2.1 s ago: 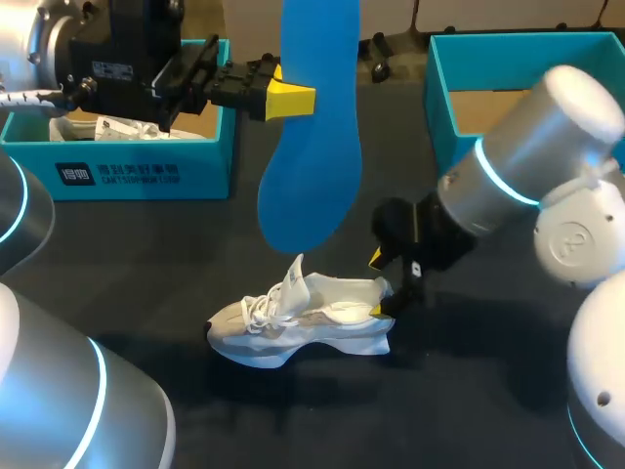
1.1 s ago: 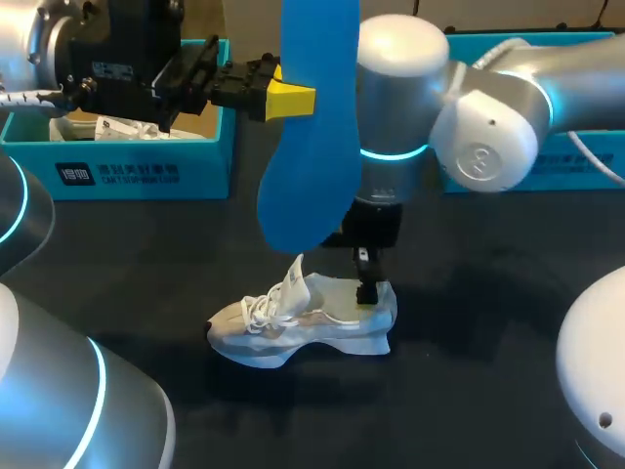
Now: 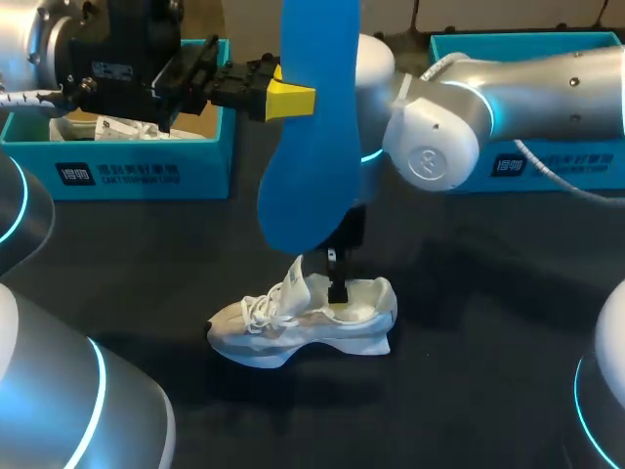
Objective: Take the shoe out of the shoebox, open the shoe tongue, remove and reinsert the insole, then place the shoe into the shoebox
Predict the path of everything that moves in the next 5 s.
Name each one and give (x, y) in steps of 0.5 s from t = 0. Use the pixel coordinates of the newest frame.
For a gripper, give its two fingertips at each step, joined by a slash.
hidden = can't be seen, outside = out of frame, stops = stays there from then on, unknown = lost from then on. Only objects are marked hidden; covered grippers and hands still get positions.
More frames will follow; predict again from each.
white sneaker: (302, 322) (301, 320) (295, 309) (288, 295) (292, 294) (307, 299) (314, 301) (320, 306) stops
robot's right gripper: (336, 306)/(332, 267) (333, 299)/(332, 286) (328, 285)/(329, 283) (315, 288)/(316, 286) (322, 292)/(324, 291) (333, 307)/(335, 307) (342, 314)/(345, 314) (342, 317)/(344, 317) (327, 310)/(346, 313) (335, 285)/(376, 295) (352, 259)/(385, 273)

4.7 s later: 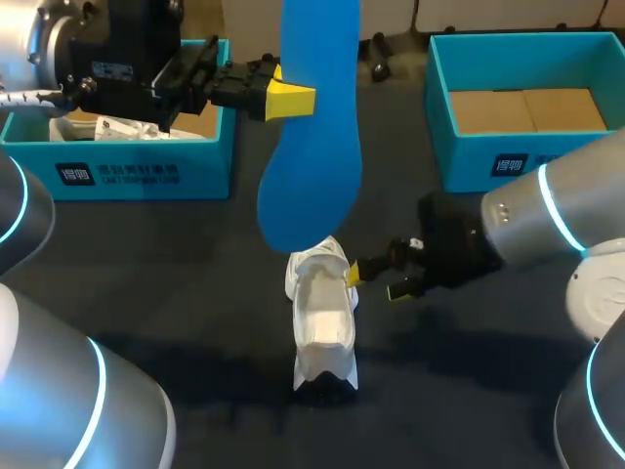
black and blue insole: (312, 122) (312, 122) (311, 117) (310, 112) (306, 116) (305, 134) (313, 160) (321, 182) (330, 203) (329, 222) (329, 225)
robot's left gripper: (313, 99)/(312, 101) (313, 99)/(312, 101) (313, 99)/(312, 101) (314, 100)/(314, 103) (298, 118)/(297, 122) (290, 124)/(289, 128) (310, 160)/(309, 162) (317, 184)/(316, 186) (327, 215)/(326, 217) (322, 238)/(322, 240) (328, 242)/(327, 244)
robot's right gripper: (349, 283)/(387, 294) (356, 236)/(384, 255) (375, 211)/(392, 236) (379, 206)/(394, 234) (380, 206)/(395, 234) (381, 206)/(395, 234) (380, 206)/(395, 234) (380, 206)/(394, 234) (380, 206)/(394, 234) (379, 205)/(392, 233) (369, 186)/(380, 215)

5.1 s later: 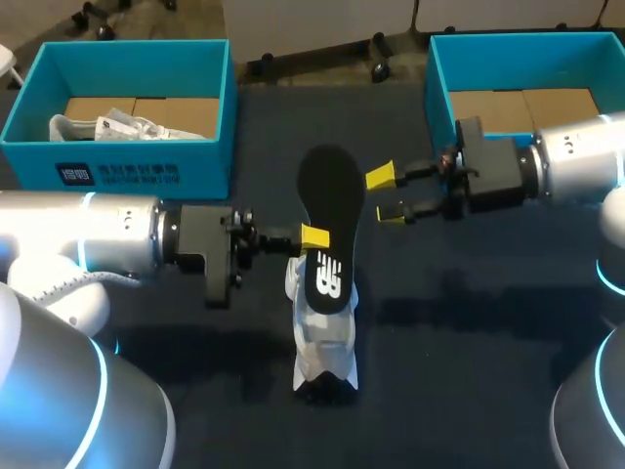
black and blue insole: (330, 225) (332, 224) (333, 223) (333, 223) (332, 222) (332, 223) (332, 234) (332, 244) stops
robot's left gripper: (327, 242)/(327, 243) (332, 242)/(332, 243) (334, 240)/(334, 241) (335, 240)/(334, 241) (334, 240)/(333, 241) (334, 240)/(332, 246) (306, 218)/(290, 252) (286, 177)/(253, 217) (309, 133)/(261, 168) (339, 130)/(279, 153) (367, 129)/(302, 141)
robot's right gripper: (366, 185)/(376, 213) (355, 184)/(364, 211) (348, 189)/(357, 215) (347, 198)/(351, 209) (345, 207)/(346, 209) (342, 208)/(343, 209) (346, 219)/(347, 221) (344, 229)/(344, 230) stops

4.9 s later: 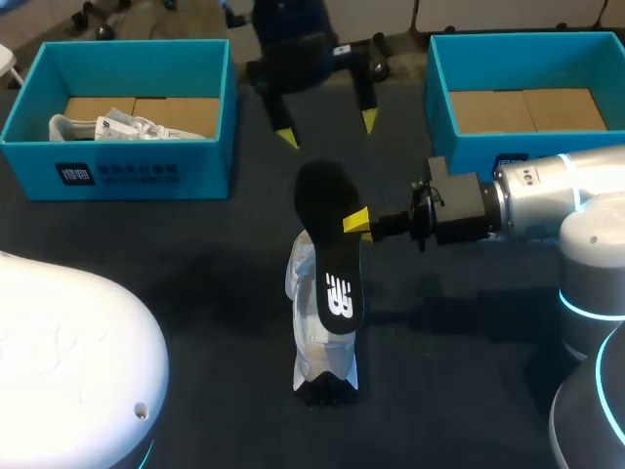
black and blue insole: (332, 244) (332, 244) (332, 244) (332, 244) (332, 244) (332, 244) (330, 244) (325, 244) (319, 243) stops
robot's left gripper: (365, 129)/(301, 143) (371, 116)/(305, 131) (332, 136)/(273, 164) (293, 139)/(251, 180) (274, 137)/(255, 187) (259, 182)/(251, 227) (255, 180)/(256, 224) (286, 183)/(289, 225) (305, 185)/(306, 224) (313, 198)/(314, 218) (322, 201)/(322, 216)
robot's right gripper: (344, 229)/(344, 230) (344, 229)/(344, 230) (344, 229)/(344, 229) (344, 228)/(344, 229) (344, 228)/(344, 229) (343, 228)/(344, 229) (343, 228)/(344, 229) (335, 225)/(335, 226) (332, 230)/(332, 231) stops

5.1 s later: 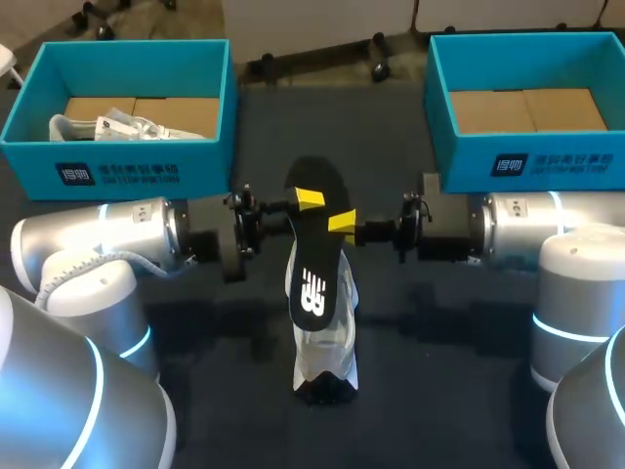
black and blue insole: (316, 240) (316, 245) (304, 258) (284, 284) (265, 320) (256, 342) (260, 340) (270, 344) (284, 369) (288, 373) (296, 379)
robot's left gripper: (323, 201)/(323, 214) (325, 209)/(325, 212) (313, 219)/(313, 222) (300, 244)/(300, 247) (280, 292)/(279, 295) (275, 304)/(275, 308) (294, 308)/(294, 312) (301, 308)/(301, 313) (308, 339)/(308, 344) (307, 339)/(308, 343) (311, 355)/(311, 359)
robot's right gripper: (329, 227)/(329, 228) (333, 221)/(334, 238) (359, 232)/(363, 256) (397, 245)/(402, 263) (414, 261)/(417, 264) (423, 268)/(424, 254) (444, 294)/(435, 257) (440, 300)/(430, 256) (426, 344)/(414, 289) (415, 344)/(403, 291) (393, 353)/(383, 302)

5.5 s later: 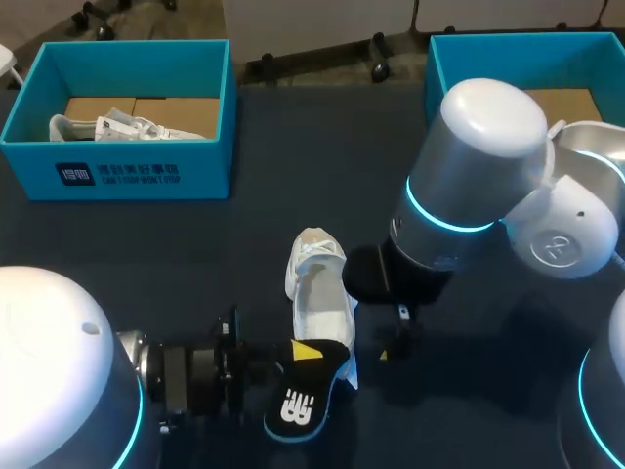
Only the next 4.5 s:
black and blue insole: (306, 387) (308, 357) (315, 343) (318, 339) (318, 335) (317, 335) (320, 331) (322, 322) (323, 326) (323, 330)
robot's left gripper: (320, 358)/(320, 363) (322, 342)/(322, 346) (330, 336)/(330, 340) (334, 332)/(334, 336) (331, 330)/(331, 334) (327, 333)/(327, 336) (328, 324)/(328, 328) (331, 316)/(331, 320) (333, 311)/(334, 324) (325, 314)/(326, 330)

